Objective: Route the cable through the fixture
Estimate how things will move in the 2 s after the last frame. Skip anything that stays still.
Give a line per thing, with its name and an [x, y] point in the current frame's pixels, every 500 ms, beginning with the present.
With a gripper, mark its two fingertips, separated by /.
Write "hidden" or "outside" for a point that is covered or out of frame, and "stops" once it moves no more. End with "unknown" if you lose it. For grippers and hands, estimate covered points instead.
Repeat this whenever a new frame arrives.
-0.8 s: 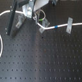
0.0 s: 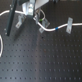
white cable: [39, 24] [41, 22] [43, 19] [44, 19] [43, 19]
robot gripper: [37, 24]/[39, 23] [39, 20]/[40, 19] [41, 17]/[42, 16] [41, 17]/[42, 16] [39, 18]/[41, 17]

